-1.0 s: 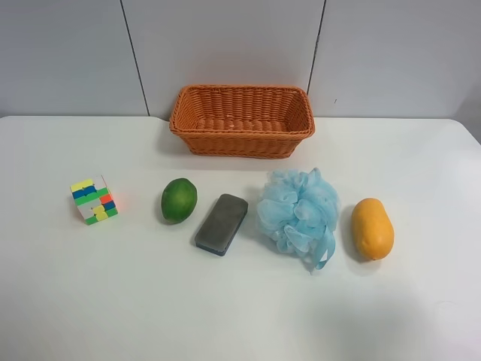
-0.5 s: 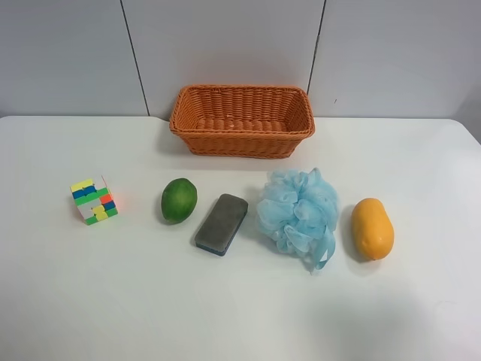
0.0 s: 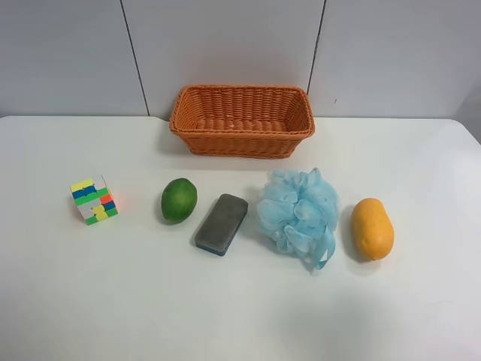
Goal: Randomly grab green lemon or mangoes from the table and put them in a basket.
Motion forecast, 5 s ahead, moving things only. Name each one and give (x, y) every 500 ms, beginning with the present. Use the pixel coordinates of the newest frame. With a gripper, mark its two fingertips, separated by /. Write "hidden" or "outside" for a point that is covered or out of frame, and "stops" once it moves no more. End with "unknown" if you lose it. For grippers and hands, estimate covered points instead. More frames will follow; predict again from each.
yellow mango: (372, 229) (372, 229) (372, 229) (372, 229) (372, 229) (372, 229) (370, 208) (365, 143) (360, 78) (305, 94) (255, 117)
black robot gripper: outside (472, 193)/(477, 194) (464, 185)/(469, 186) (411, 198)/(437, 197) (356, 218)/(406, 217) (354, 228)/(400, 226) (351, 213)/(393, 211) (345, 144)/(386, 143) (339, 75)/(379, 76) (288, 90)/(322, 92) (239, 113)/(271, 114)

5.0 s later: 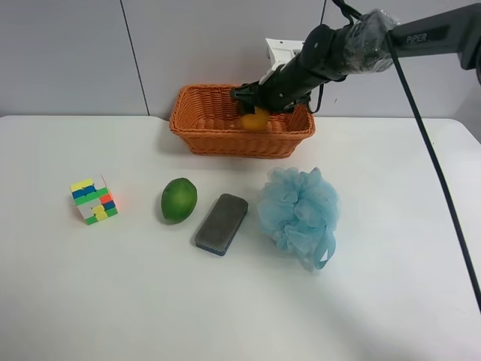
black robot gripper: (239, 113)/(271, 114) (239, 111)/(272, 113) (239, 92)/(278, 89) (271, 59)/(316, 46) (308, 34)/(356, 11) outside outside outside outside outside outside

